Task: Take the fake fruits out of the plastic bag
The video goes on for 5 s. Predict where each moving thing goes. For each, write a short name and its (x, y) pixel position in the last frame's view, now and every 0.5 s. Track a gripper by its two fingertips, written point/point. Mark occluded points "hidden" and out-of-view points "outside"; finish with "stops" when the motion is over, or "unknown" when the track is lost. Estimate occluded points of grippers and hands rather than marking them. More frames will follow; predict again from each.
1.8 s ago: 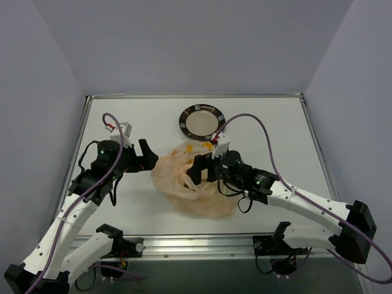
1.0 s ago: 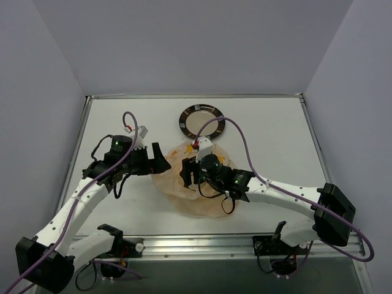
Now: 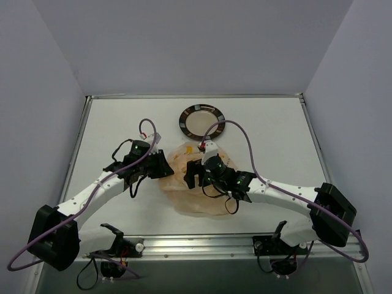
translucent peach plastic bag: (199, 180) (200, 178) (194, 176) (195, 178) (197, 175) (198, 176) (198, 177) (200, 175) (200, 175) (206, 179) (208, 180)
green fake pear: hidden hidden hidden hidden (198, 166) (199, 167) (200, 166) (200, 165) hidden (205, 168) (206, 168)
robot's left gripper: (173, 172)/(174, 172) (175, 165)/(175, 165) (166, 165)/(166, 165) (165, 176)/(165, 176) (164, 179)/(164, 179) (166, 180)/(166, 180) (166, 186)/(166, 186) (168, 184)/(168, 184) stops
robot's right gripper: (185, 178)/(200, 173) (195, 162)/(195, 162) (215, 157)/(217, 157) (173, 181)/(188, 176) (193, 170)/(193, 170) (231, 189)/(231, 189) (226, 179)/(234, 181) (216, 161)/(223, 161) (198, 172)/(200, 171) (223, 167)/(229, 167) (220, 164)/(235, 165)

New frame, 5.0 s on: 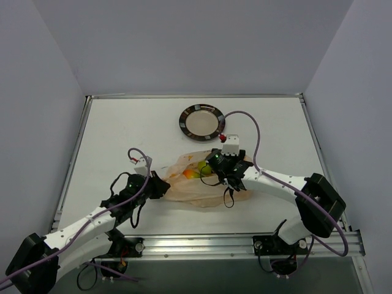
translucent peach plastic bag: (208, 180) (212, 175) (214, 172) (215, 171) (203, 161) (200, 177) (203, 178) (204, 177) (205, 178) stops
orange and green fake mango: (195, 175) hidden hidden (206, 171) (204, 166) (201, 177) (201, 179) (202, 178) (201, 179) stops
green fake pear: (206, 168) (209, 167) (212, 166) (214, 163) (200, 158) (200, 167) stops
round bumpy green fake fruit: hidden hidden hidden (239, 161) (217, 151) (221, 170) (226, 174) stops
robot's left gripper: (170, 185)/(170, 185) (169, 182)/(184, 182) (177, 177)/(192, 177) (190, 177)/(191, 177) (180, 159)/(180, 159) (168, 181)/(168, 181) (160, 170)/(178, 169) (161, 168)/(168, 169) (179, 178)/(197, 180) (187, 186)/(187, 186) (188, 187)/(188, 187)
robot's right gripper: (219, 164)/(234, 165) (187, 163)/(206, 158) (230, 159)/(254, 163) (243, 164)/(248, 165) (212, 147)/(212, 147) (225, 183)/(225, 183) (228, 182)/(228, 182) (228, 179)/(228, 179) (226, 178)/(226, 178) (227, 176)/(228, 177) (225, 157)/(236, 157)

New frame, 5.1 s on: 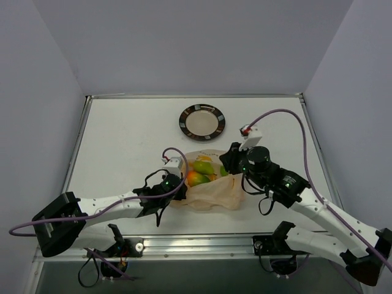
orange and green fake mango: (198, 179) (197, 179) (195, 179) (196, 174) (201, 153) (203, 125) (201, 118) stops
robot's right gripper: (219, 158)/(220, 157) (189, 179)/(195, 175) (185, 183)/(199, 174) (187, 179)/(199, 172) (189, 162)/(201, 156) (193, 122)/(206, 121) (193, 114)/(210, 113) (195, 143)/(199, 142) (193, 173)/(204, 170) (191, 167)/(206, 165) (189, 168)/(203, 165)

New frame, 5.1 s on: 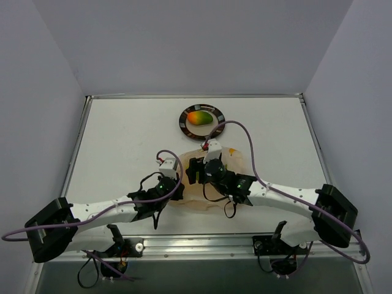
translucent peach plastic bag: (209, 179) (209, 181) (208, 183) (209, 183) (209, 182) (211, 181) (214, 181) (217, 184) stops
green fake pear: (200, 171) (199, 140) (203, 123) (197, 127) stops
round bumpy green fake fruit: (226, 170) (225, 172) (223, 172) (223, 172) (224, 172) (226, 171) (228, 170) hidden hidden hidden (197, 175)
robot's left gripper: (185, 186)/(185, 186) (184, 185)/(184, 185) (181, 191)/(181, 191) (182, 190)/(182, 190) (183, 188)/(183, 188) (185, 183)/(185, 183) (187, 183)/(187, 183) (195, 189)/(195, 189) (195, 190)/(195, 190) (192, 189)/(192, 189) (189, 189)/(189, 189)
robot's right gripper: (188, 170)/(202, 166) (190, 144)/(202, 141) (189, 119)/(202, 117) (186, 126)/(198, 122) (184, 130)/(199, 123) (193, 161)/(194, 160) (212, 174)/(215, 174) (227, 175)/(241, 178) (227, 173)/(242, 177) (203, 178)/(217, 177) (191, 181)/(203, 176)

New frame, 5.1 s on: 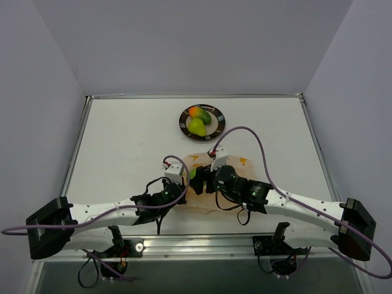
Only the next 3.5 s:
translucent peach plastic bag: (217, 183) (207, 183) (204, 184) (204, 184) (208, 182) (210, 180) (206, 180) (204, 180)
round bumpy green fake fruit: (197, 175) (209, 132) (218, 119) (213, 122) stops
robot's left gripper: (188, 188)/(188, 188) (179, 190)/(179, 190) (175, 194)/(175, 194) (175, 194)/(175, 194) (178, 191)/(178, 191) (175, 183)/(192, 186) (154, 152)/(177, 153) (111, 157)/(136, 155)
robot's right gripper: (191, 181)/(203, 176) (212, 121)/(226, 121) (213, 115)/(225, 116) (206, 119)/(217, 120) (205, 117)/(223, 119) (226, 117)/(245, 122) (271, 126)/(271, 126) (264, 143)/(281, 151)

